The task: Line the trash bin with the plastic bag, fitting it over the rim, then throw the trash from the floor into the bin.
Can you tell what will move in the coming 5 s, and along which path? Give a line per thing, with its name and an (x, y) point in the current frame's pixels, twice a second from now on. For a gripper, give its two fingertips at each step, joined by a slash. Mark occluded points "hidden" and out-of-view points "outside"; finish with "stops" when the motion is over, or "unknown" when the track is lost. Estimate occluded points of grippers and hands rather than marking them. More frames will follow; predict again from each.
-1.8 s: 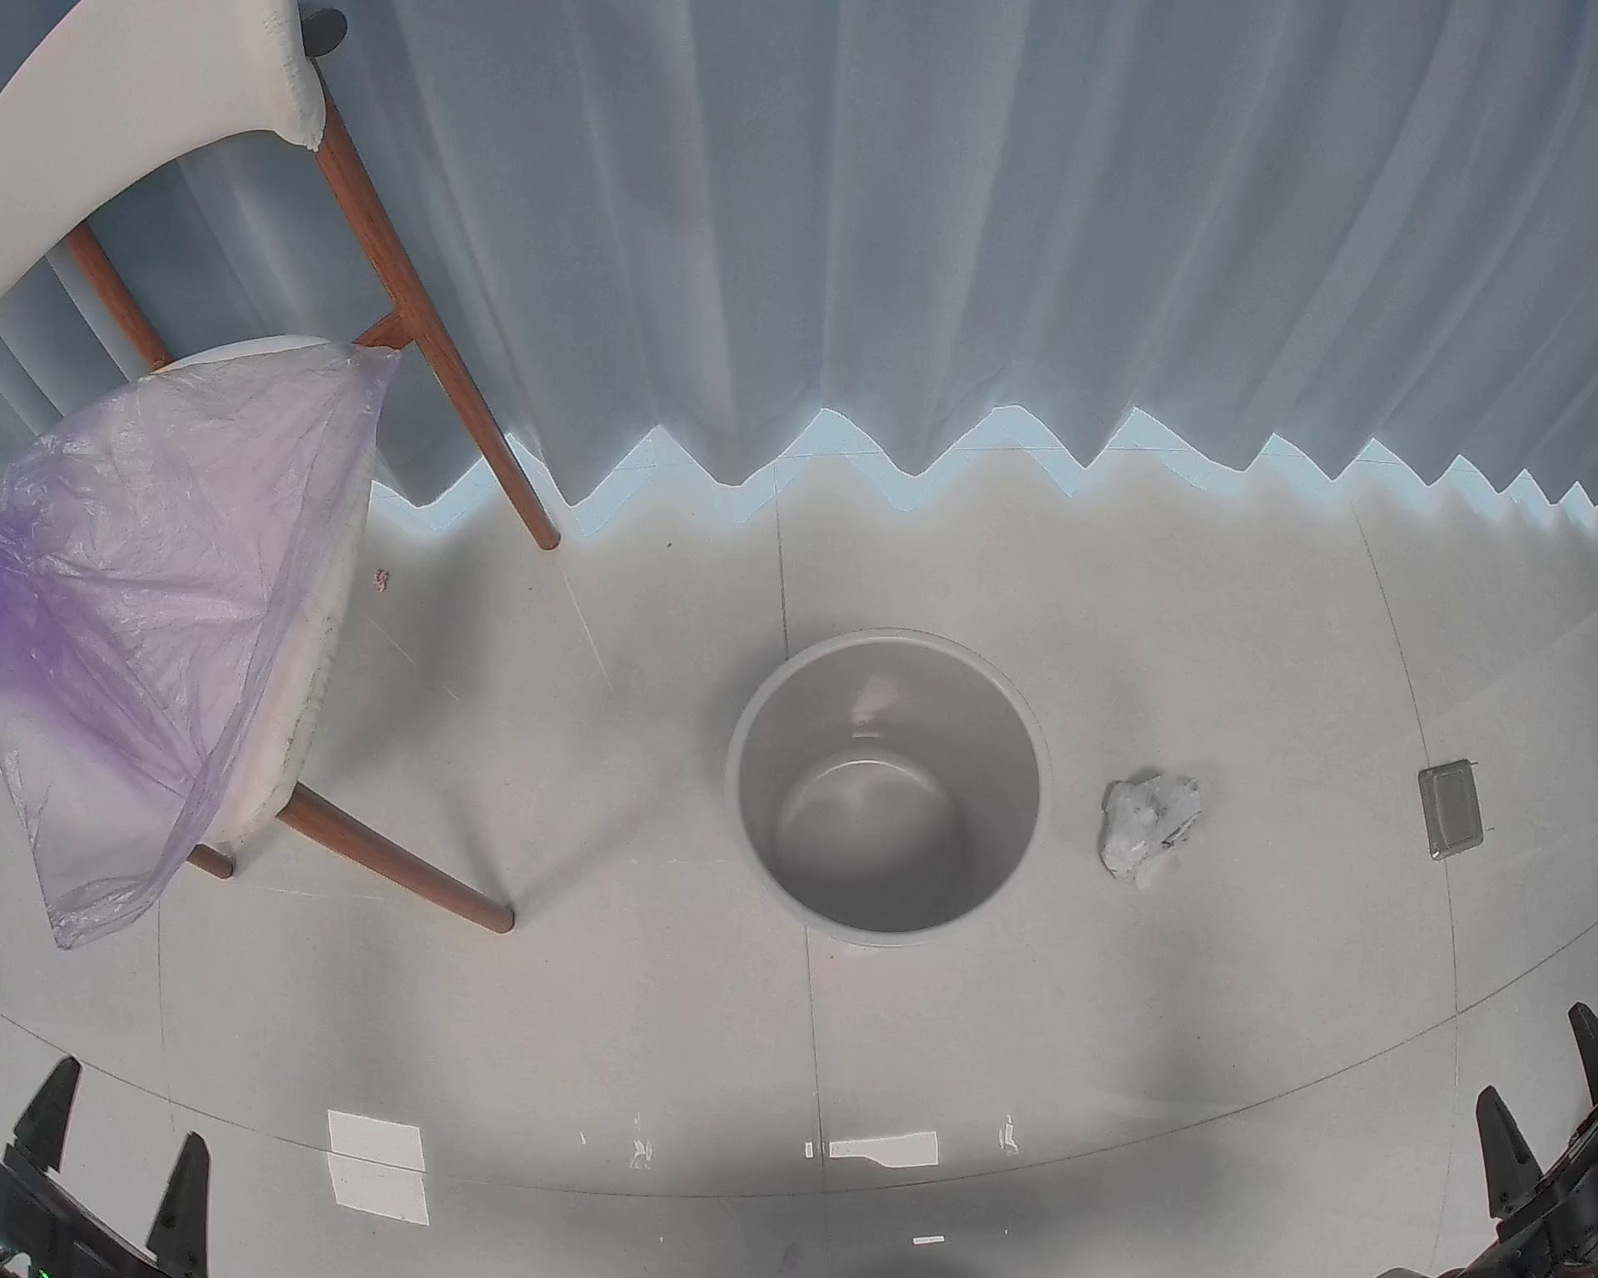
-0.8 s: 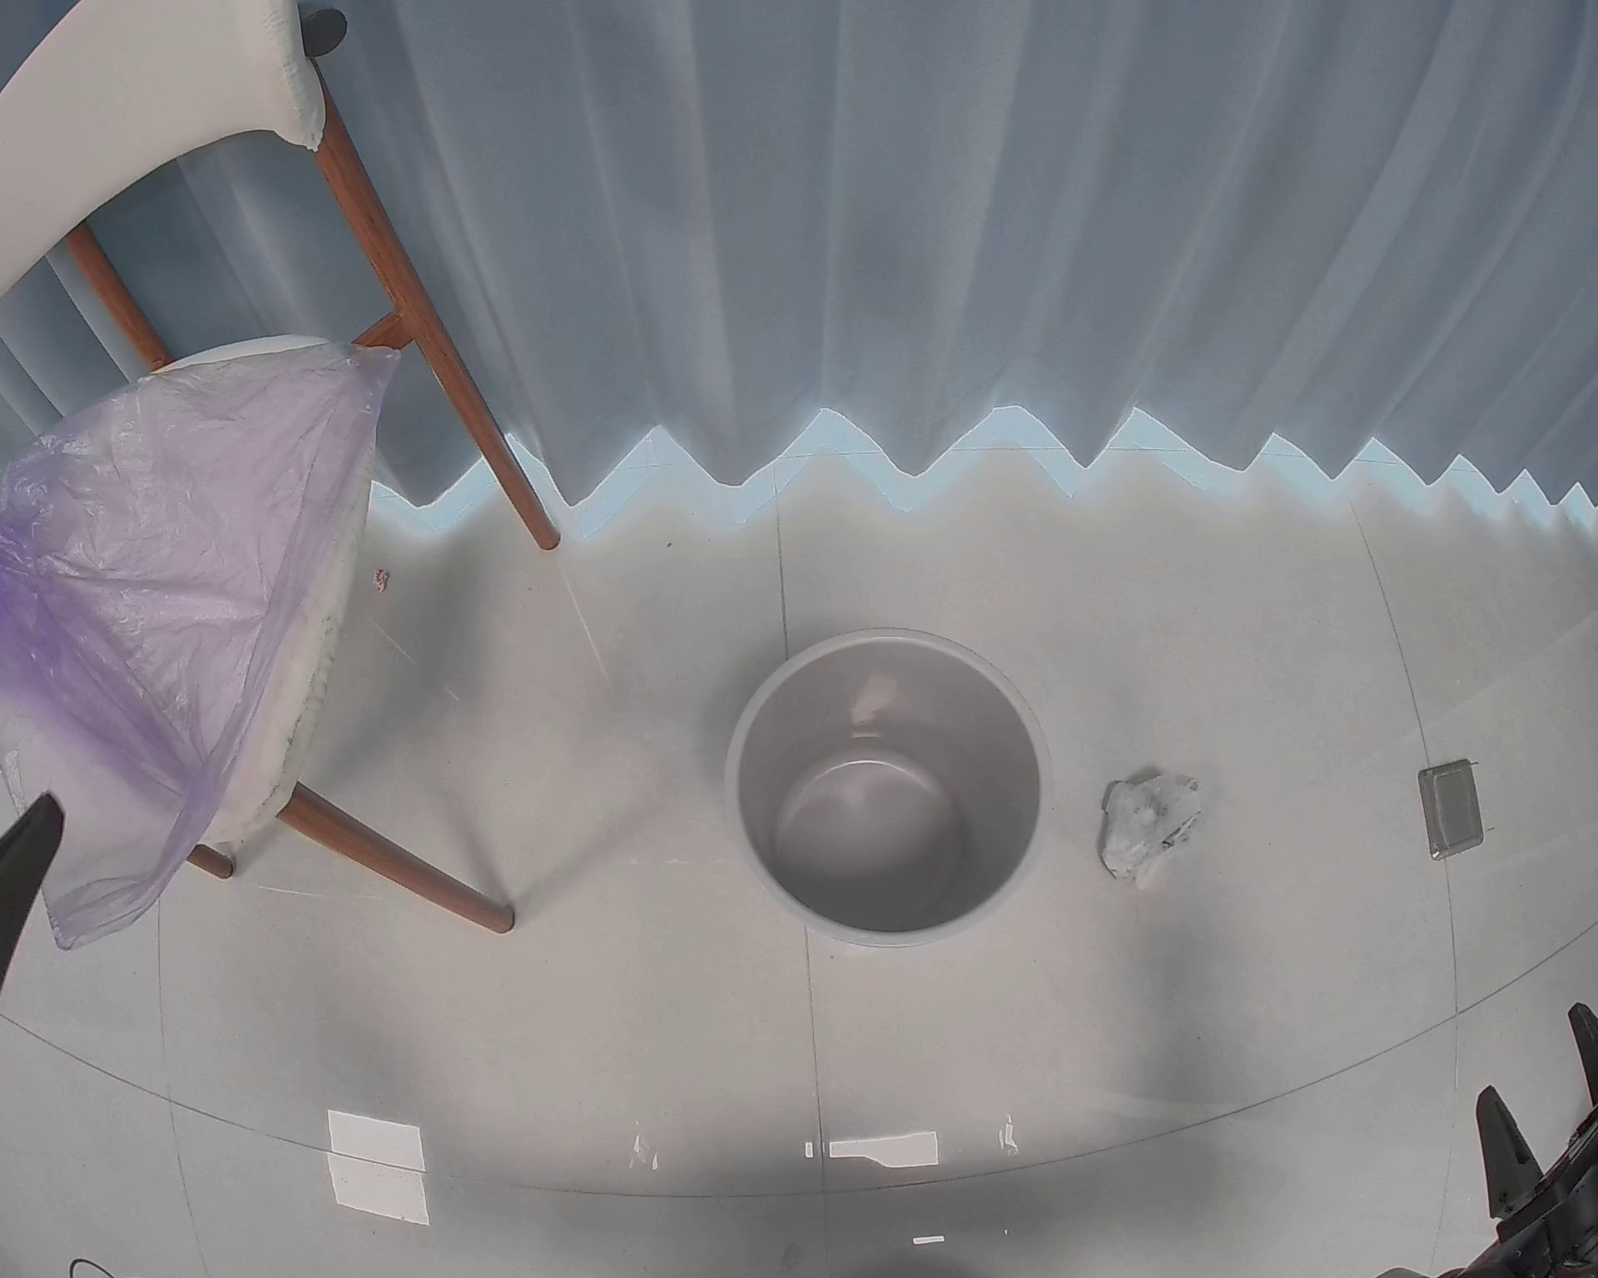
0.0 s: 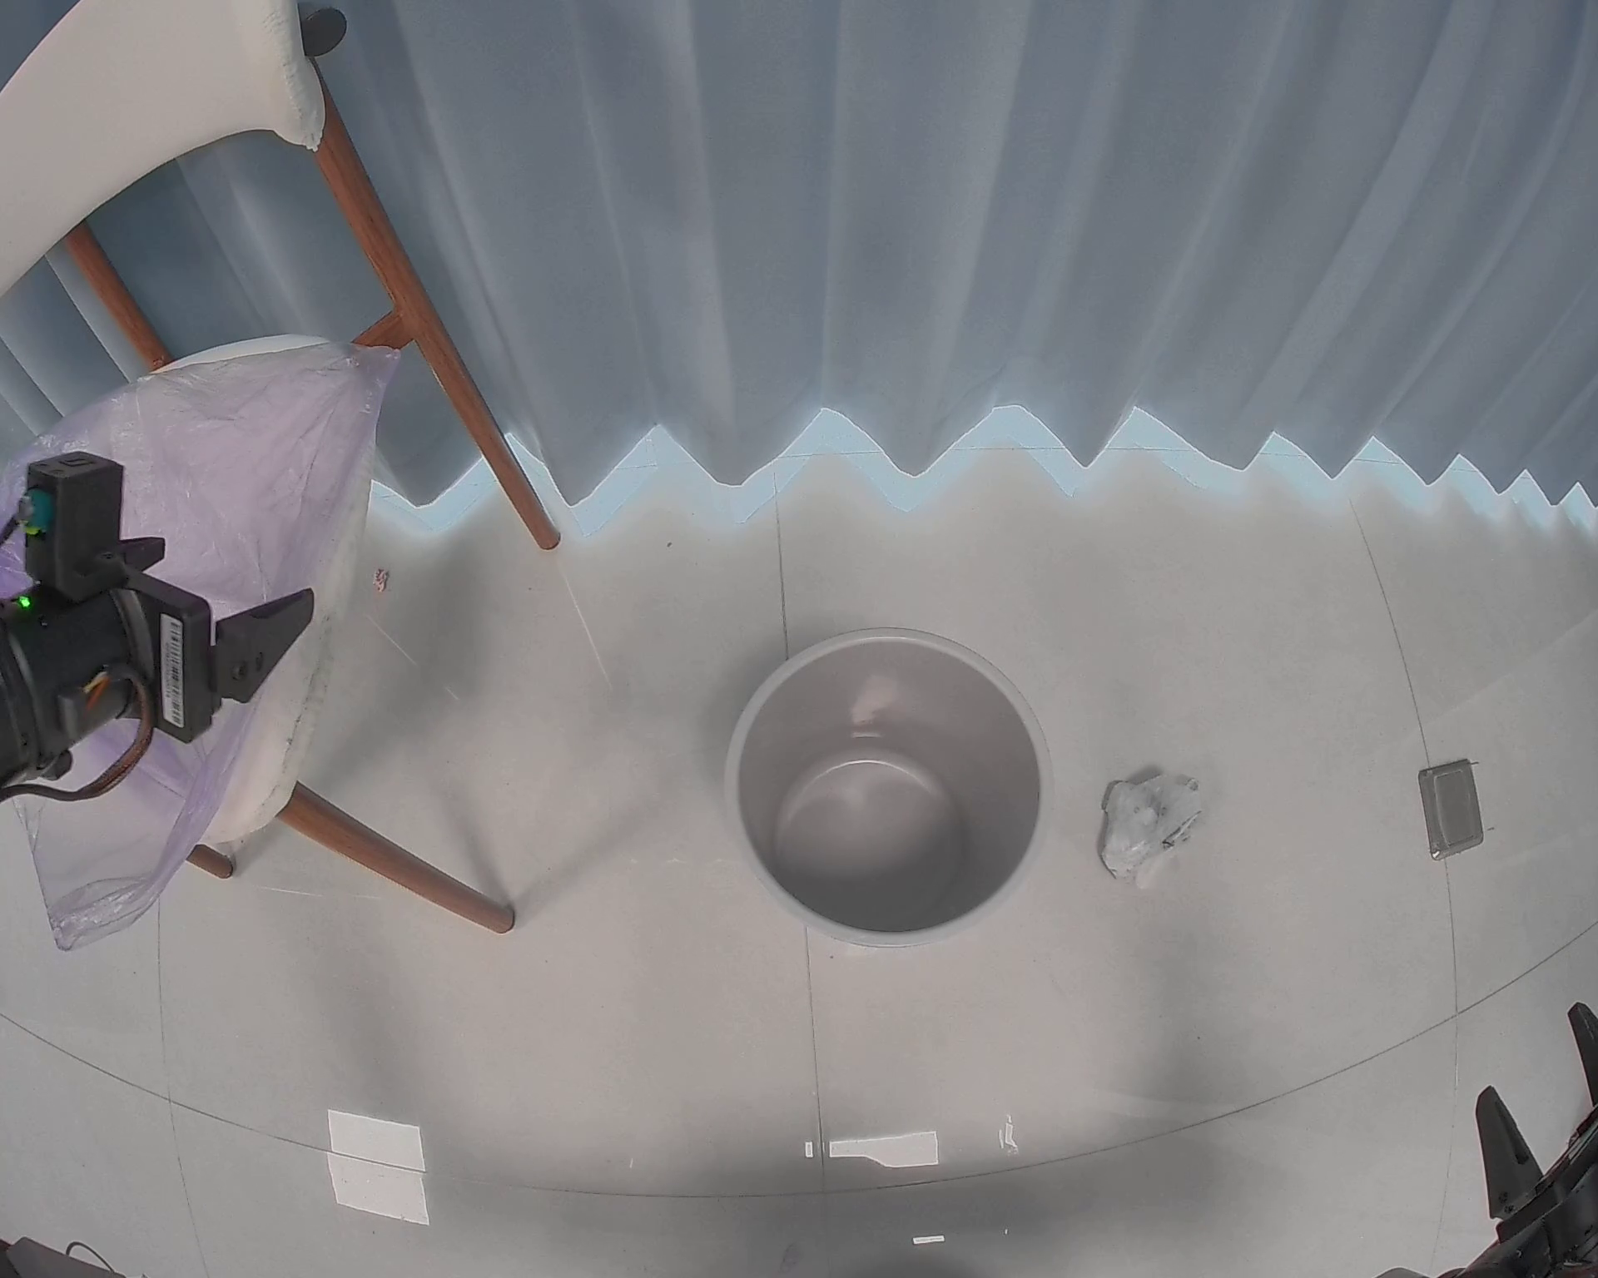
purple plastic bag: (165, 604) (166, 606) (168, 607) (170, 609) (180, 634) (195, 659) (280, 641) (365, 623) (489, 729) (639, 766) (727, 709)
robot's left gripper: (160, 545)/(300, 597) (217, 550)/(352, 614) (221, 564)/(346, 624) (278, 565)/(285, 568) (294, 601)/(301, 600) (258, 585)/(261, 579) (181, 625)/(173, 620) (72, 892)/(49, 897) (442, 653)/(422, 651) (653, 465)/(649, 462) (683, 465)/(681, 462)

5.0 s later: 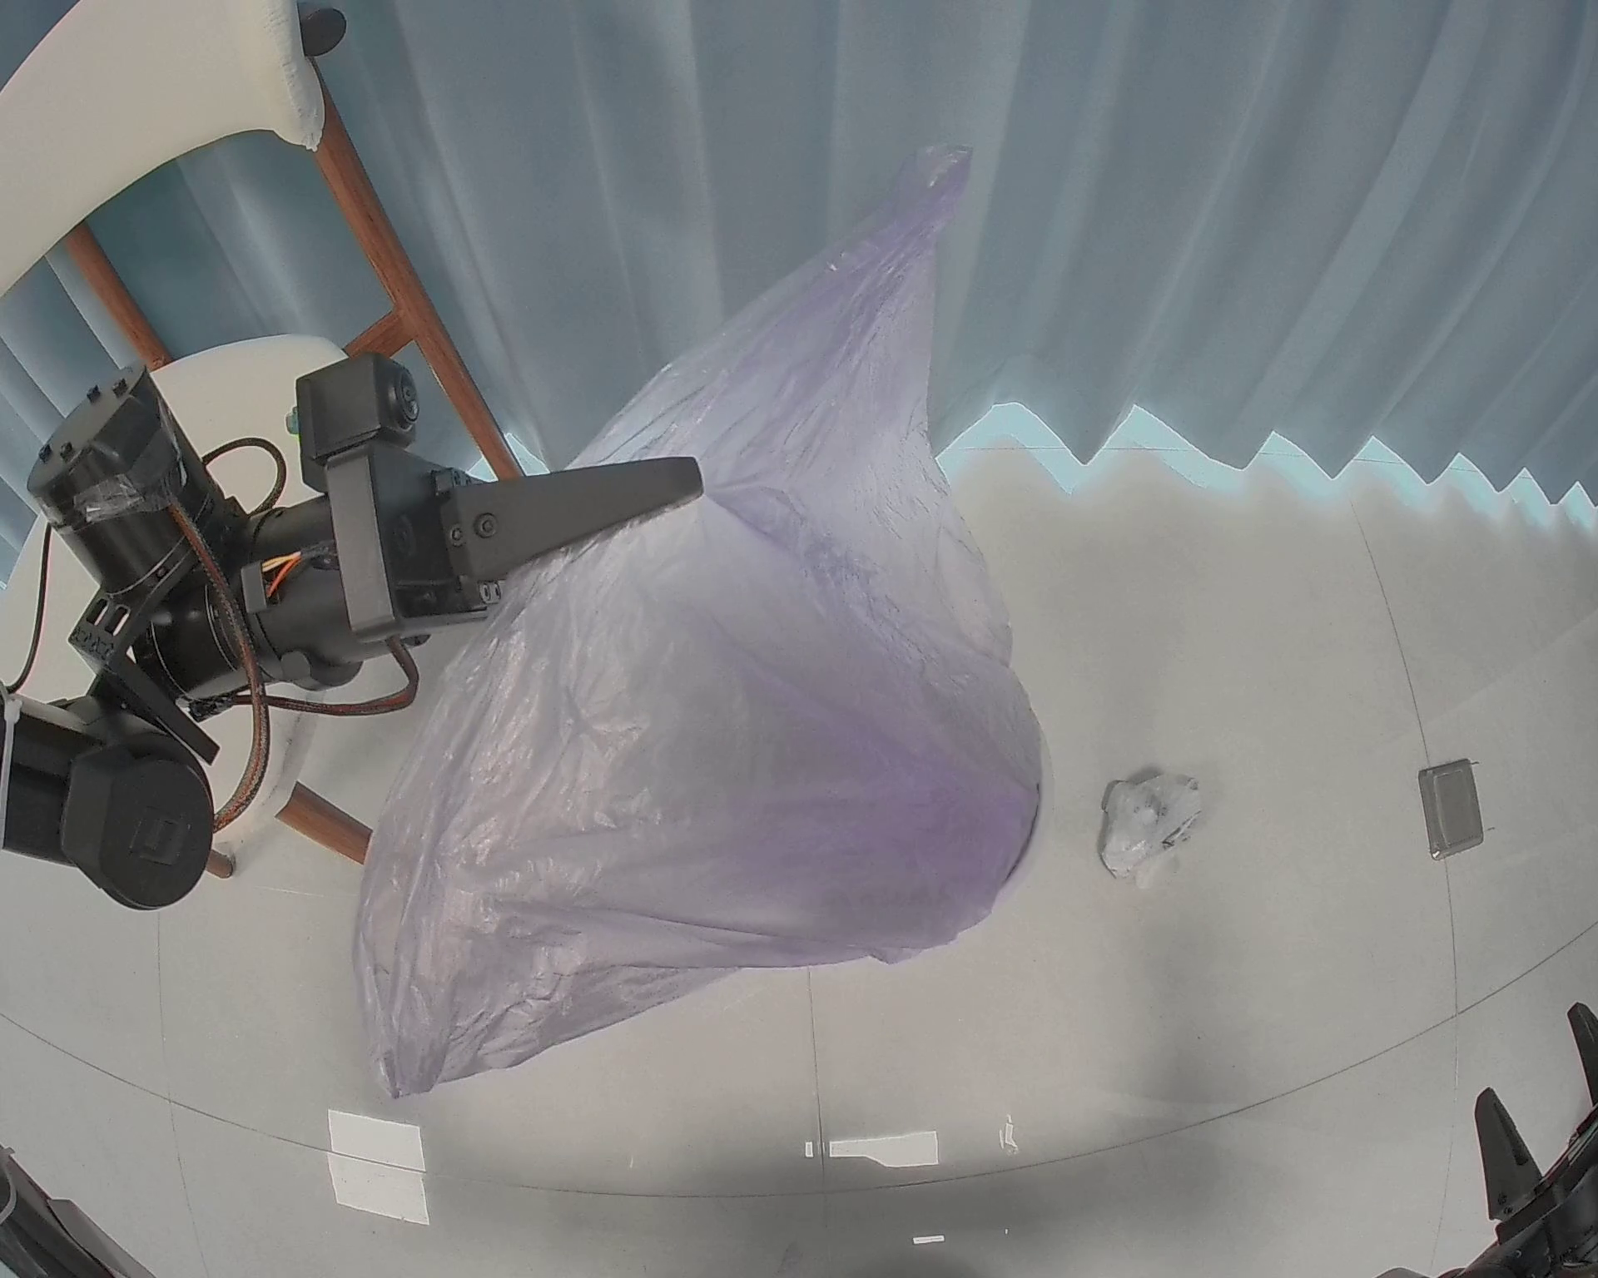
purple plastic bag: (727, 709) (728, 755) (729, 801) (789, 797) (833, 776) (839, 783) (842, 789) (851, 794) (859, 809) (849, 801) (847, 793)
robot's left gripper: (683, 465)/(681, 462) (742, 546)/(740, 544) (863, 653)/(863, 653) (931, 579)/(932, 578) (939, 563)/(942, 563) (887, 604)/(894, 602) (912, 662)/(919, 661) (927, 682)/(934, 683) (908, 774)/(914, 776) (905, 751)/(912, 753) (932, 718)/(940, 721)
robot's right gripper: (1481, 1103)/(1566, 1020) (1481, 1102)/(1566, 1020) (1481, 1103)/(1565, 1020) (1480, 1103)/(1565, 1020) (1481, 1103)/(1565, 1020) (1481, 1103)/(1565, 1020) (1481, 1103)/(1565, 1020) (1480, 1104)/(1564, 1022) (1518, 1070)/(1590, 983) (1536, 806)/(1563, 791) (1229, 646)/(1314, 694)

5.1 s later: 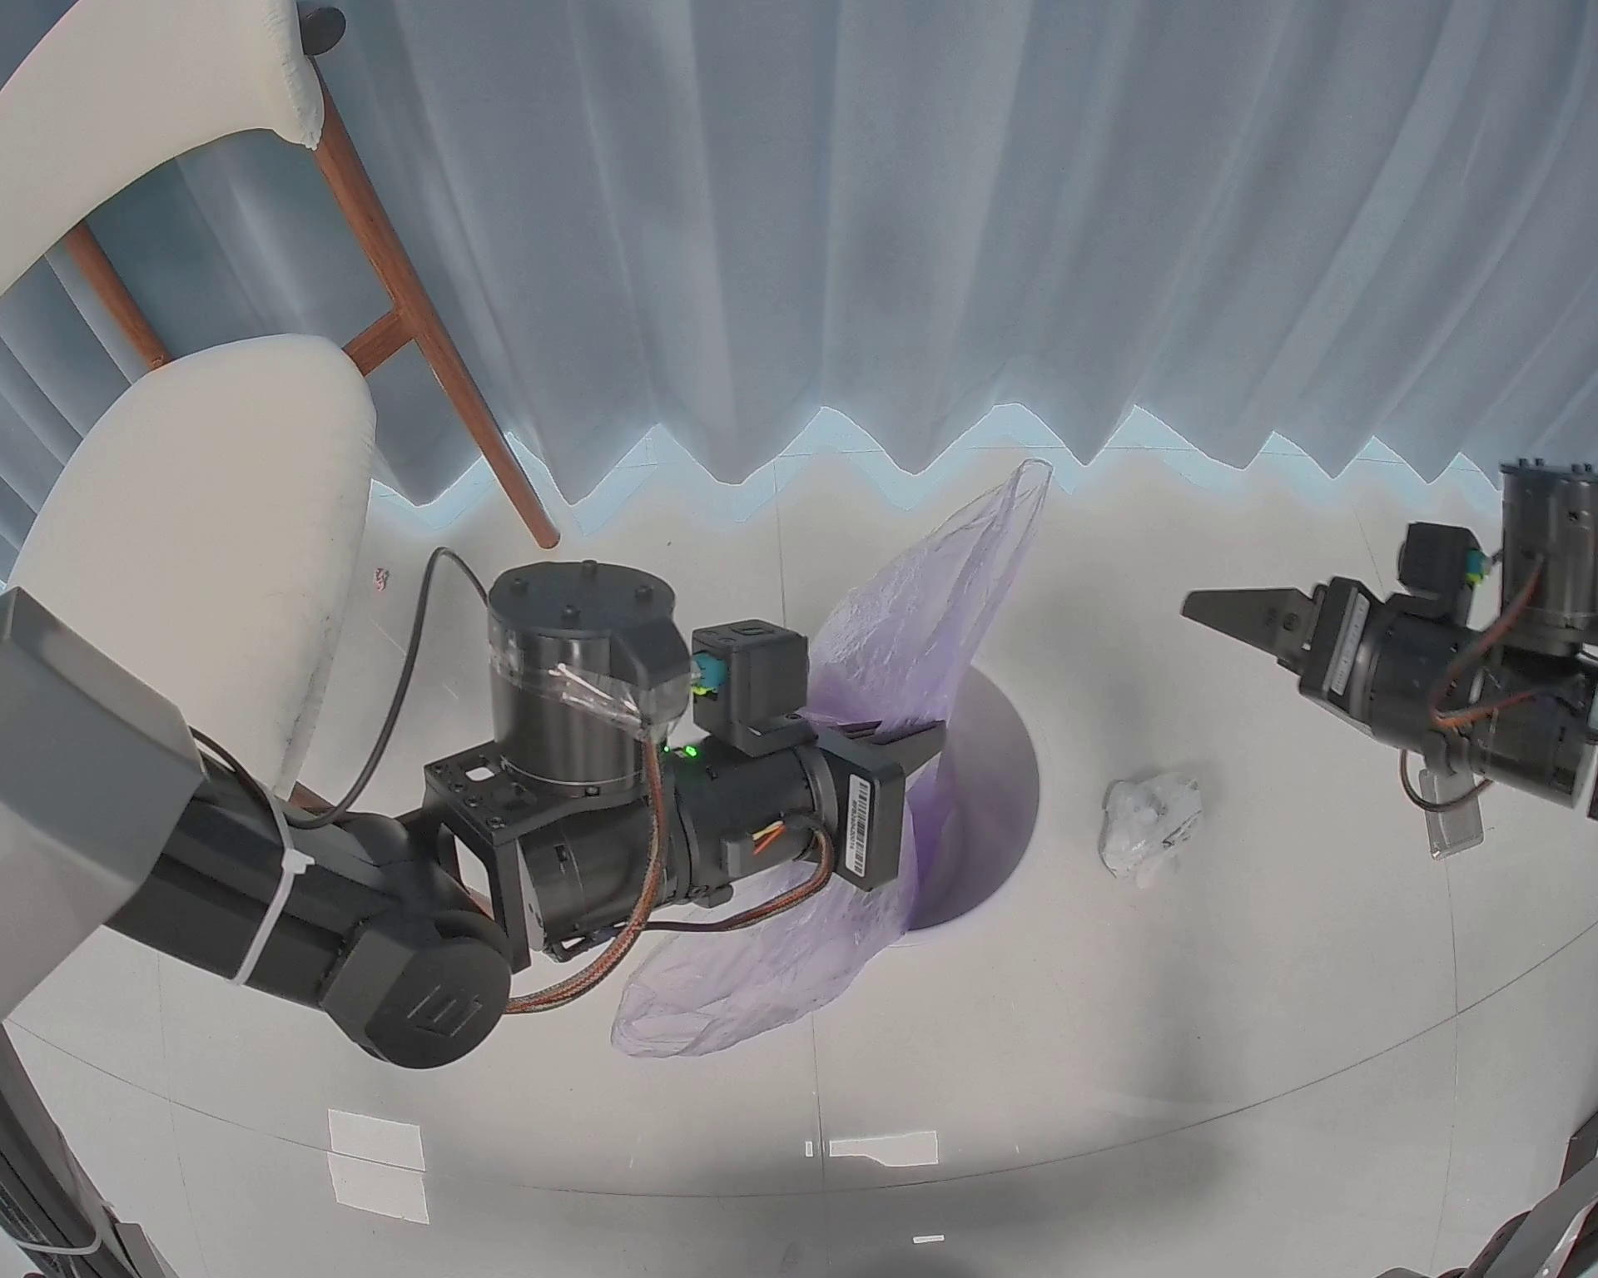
purple plastic bag: (846, 791) (851, 793) (857, 798) (861, 799) (877, 796) (897, 792) (905, 793) (910, 795) (915, 795) (923, 788) (931, 781)
robot's left gripper: (930, 721)/(937, 724) (916, 729)/(923, 731) (937, 749)/(944, 752) (937, 748)/(944, 751) (952, 760)/(960, 763) (949, 726)/(1029, 764) (777, 790)/(920, 872) (647, 926)/(758, 1033) (672, 880)/(774, 972) (749, 927)/(753, 931) (787, 749)/(792, 750)
robot's right gripper: (1187, 616)/(1279, 669) (1075, 573)/(1178, 627) (1030, 555)/(1136, 607) (995, 585)/(1104, 629) (1038, 631)/(1045, 634) (1056, 581)/(1062, 583) (1092, 569)/(1098, 571) (1093, 580)/(1099, 582) (1093, 568)/(1099, 570) (1097, 569)/(1103, 571) (1106, 524)/(1112, 526)

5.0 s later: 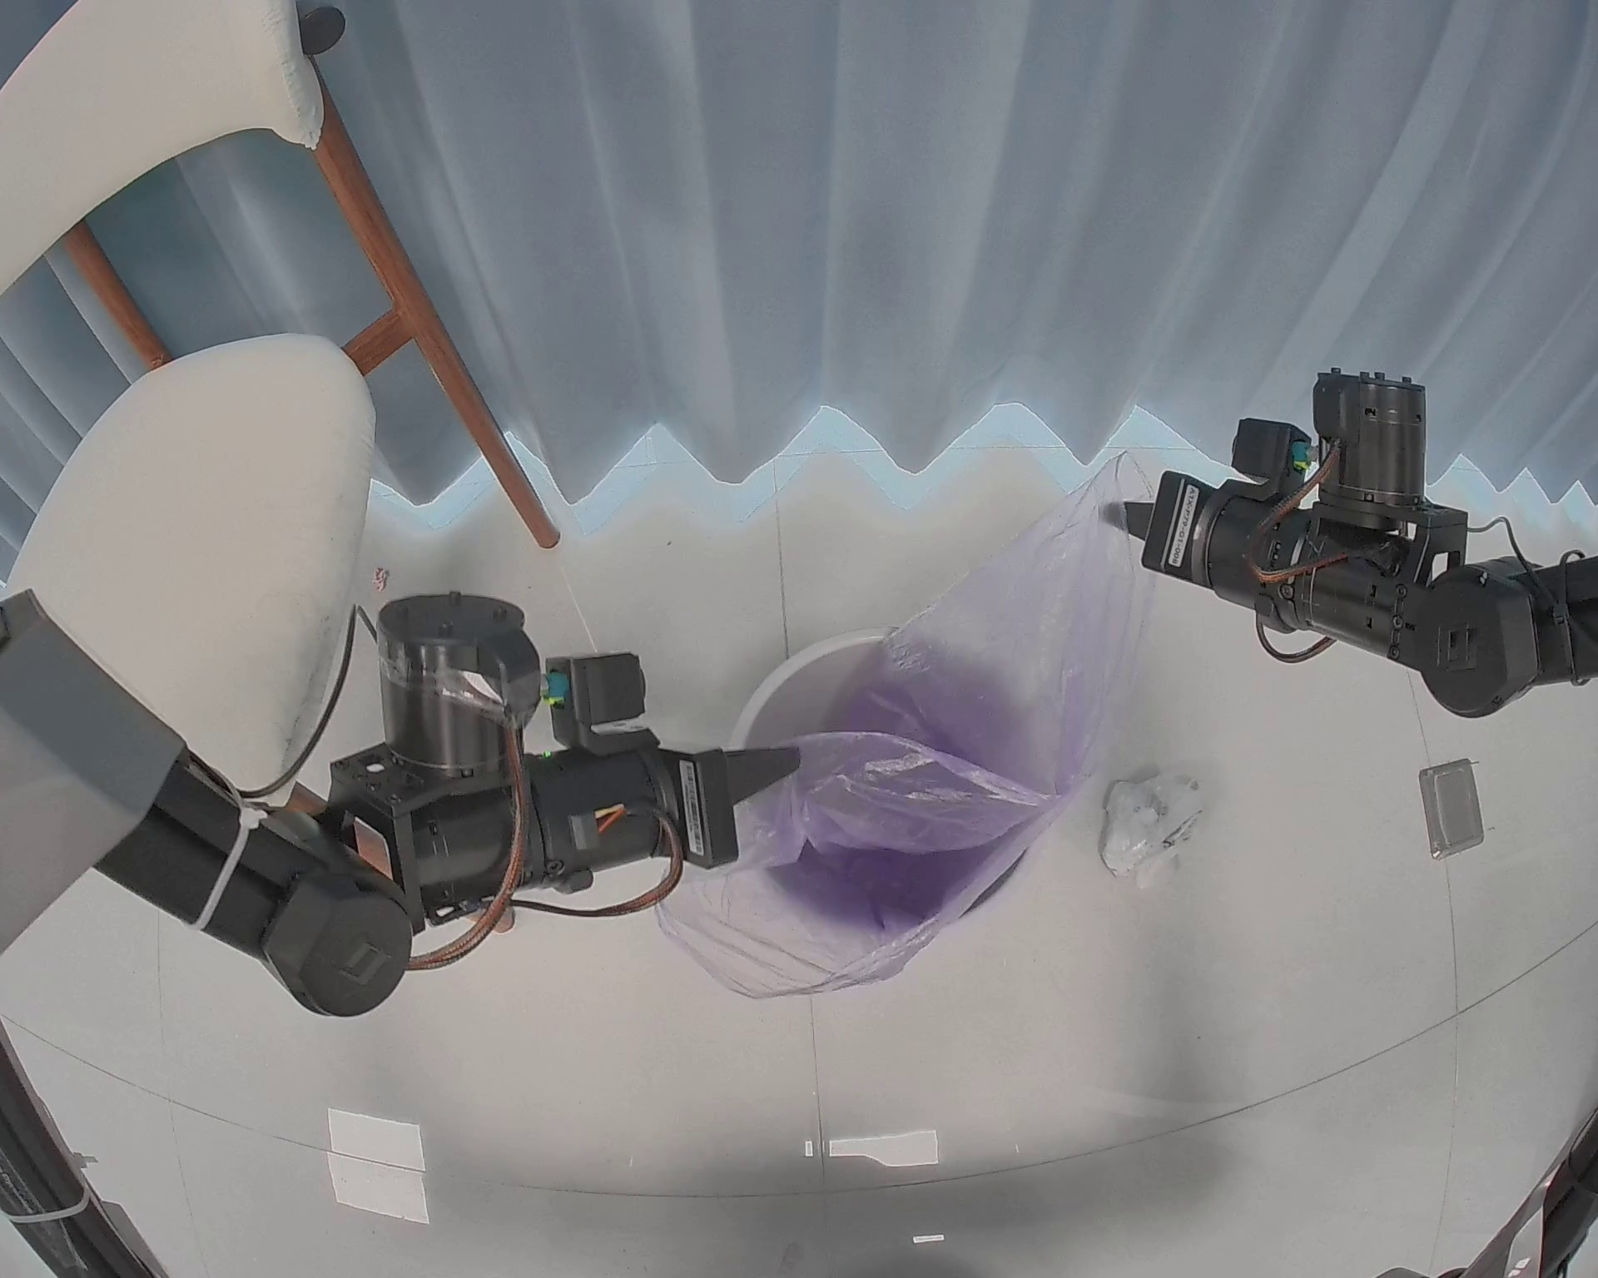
purple plastic bag: (931, 781) (917, 806) (916, 845) (925, 913) (914, 916) (888, 858) (866, 804) (864, 803) (866, 820) (866, 851) (868, 872)
robot's left gripper: (787, 749)/(792, 750) (792, 698)/(798, 699) (781, 741)/(788, 740) (779, 935)/(786, 935) (794, 877)/(801, 876) (682, 736)/(688, 733) (649, 730)/(654, 728) (636, 767)/(641, 764) (638, 817)/(643, 815) (630, 874)/(634, 872) (614, 890)/(619, 888)
robot's right gripper: (1106, 524)/(1112, 526) (1119, 569)/(1125, 570) (1129, 667)/(1134, 667) (1105, 778)/(1110, 777) (1042, 785)/(1048, 784) (1074, 702)/(1079, 703) (1072, 670)/(1077, 670) (1052, 676)/(1057, 677) (1048, 719)/(1053, 720) (1066, 779)/(1071, 780) (1086, 798)/(1091, 798)

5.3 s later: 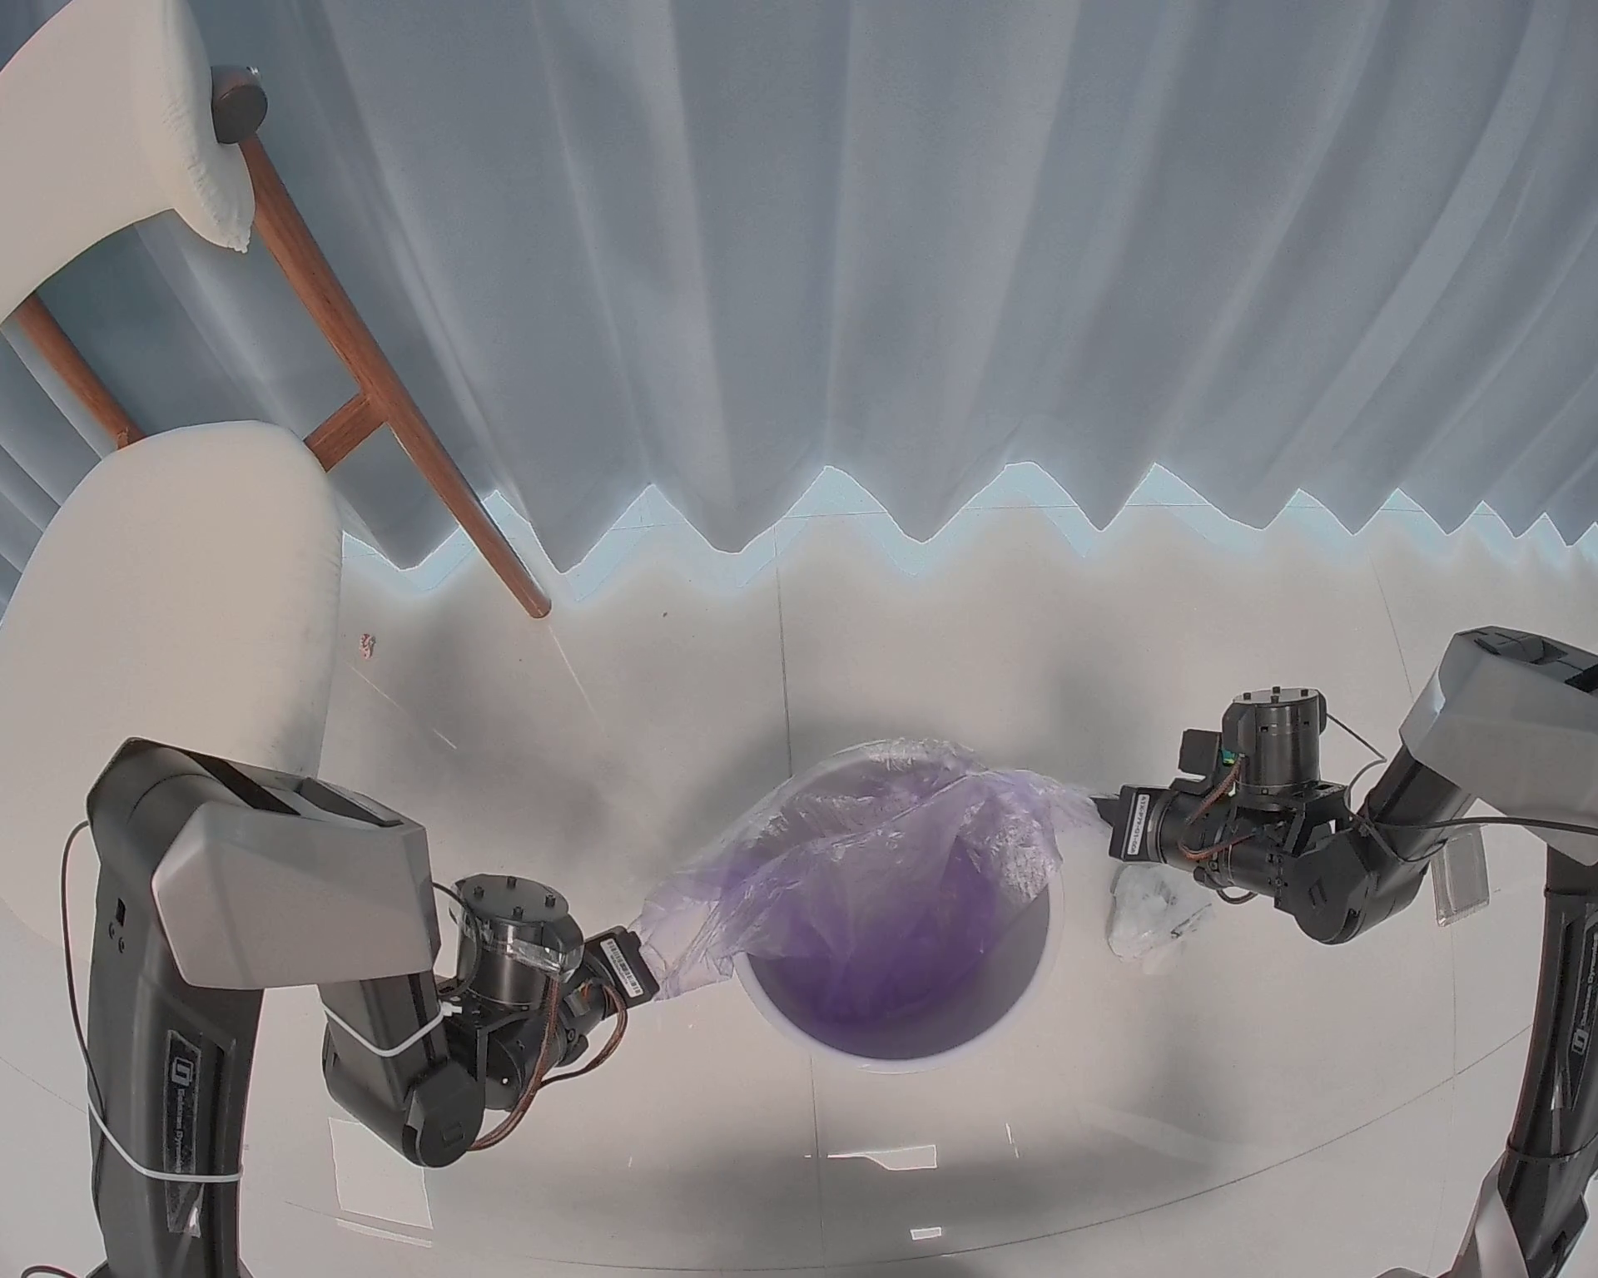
purple plastic bag: (871, 874) (869, 869) (867, 869) (866, 869) (866, 869) (866, 869) (866, 869) (872, 871) (865, 892) (861, 909) (864, 912)
robot's left gripper: (616, 942)/(633, 935) (567, 926)/(655, 867) (418, 931)/(487, 846) (451, 863)/(500, 755) (623, 882)/(714, 817) (712, 841)/(822, 930) (762, 816)/(853, 907) (834, 946)/(838, 951) (857, 1092)/(860, 1097) (875, 1112)/(878, 1118) (888, 1124)/(891, 1130)
robot's right gripper: (1090, 810)/(1105, 811) (1094, 746)/(1171, 780) (1228, 697)/(1286, 760) (1268, 725)/(1329, 789) (1281, 773)/(1350, 820) (1281, 762)/(1354, 802) (1276, 741)/(1349, 782) (1243, 789)/(1320, 819) (1084, 816)/(1185, 842) (935, 868)/(1055, 856) (901, 894)/(1004, 874)

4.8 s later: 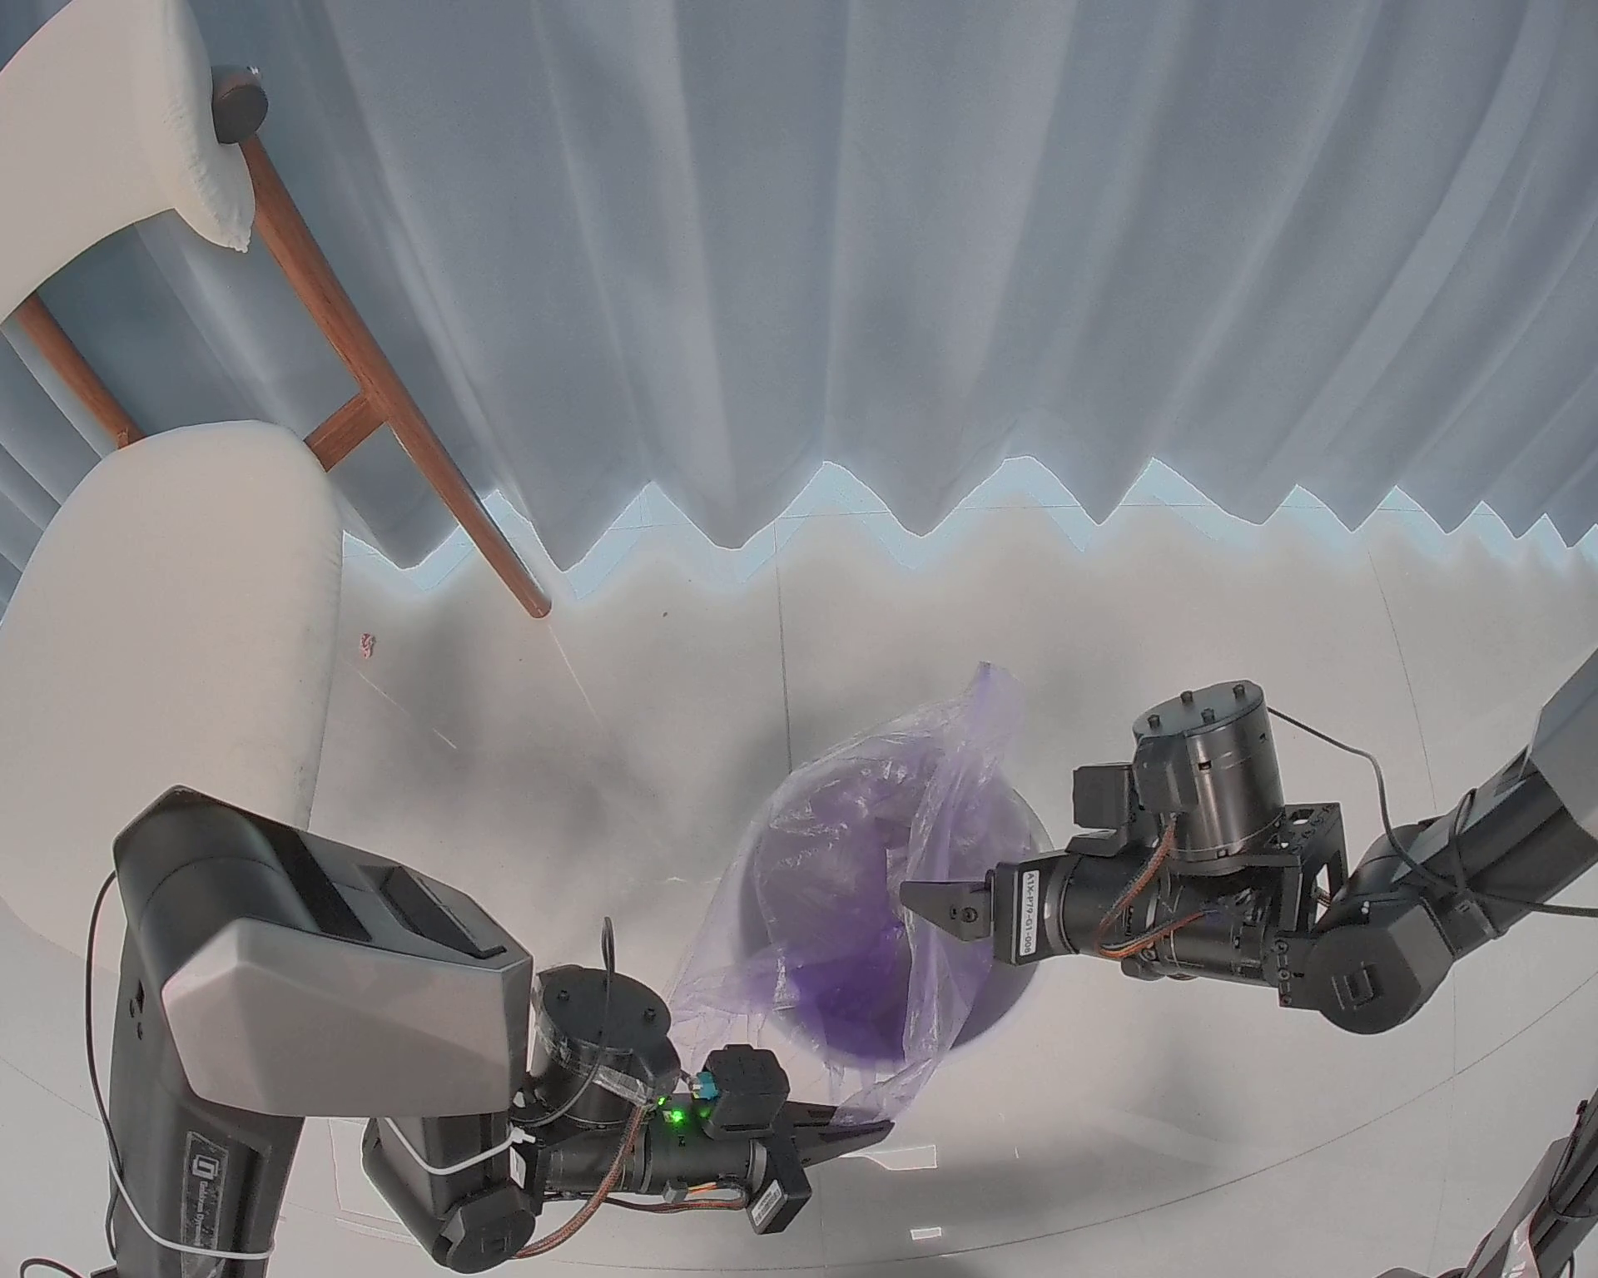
purple plastic bag: (864, 909) (864, 917) (879, 931) (899, 946) (896, 939) (892, 933) (889, 926) (899, 924) (907, 918) (908, 924) (906, 931)
robot's left gripper: (883, 1116)/(886, 1122) (898, 1141)/(901, 1147) (944, 1178)/(946, 1183) (964, 1210)/(966, 1216) (964, 1174)/(997, 1271) (977, 1153)/(1018, 1272) (942, 1141)/(997, 1274) (934, 1134)/(1004, 1263) (770, 950)/(912, 1013) (634, 1019)/(770, 1077) (608, 1005)/(747, 1053)
robot's right gripper: (908, 899)/(1028, 876) (965, 882)/(971, 881) (1121, 859)/(1127, 859) (1145, 870)/(1151, 870) (1084, 867)/(1183, 862) (1019, 900)/(1123, 885) (1055, 876)/(1061, 876) (1082, 870)/(1088, 870) (1105, 864)/(1111, 864) (1102, 915)/(1107, 914) (1093, 931)/(1098, 930)

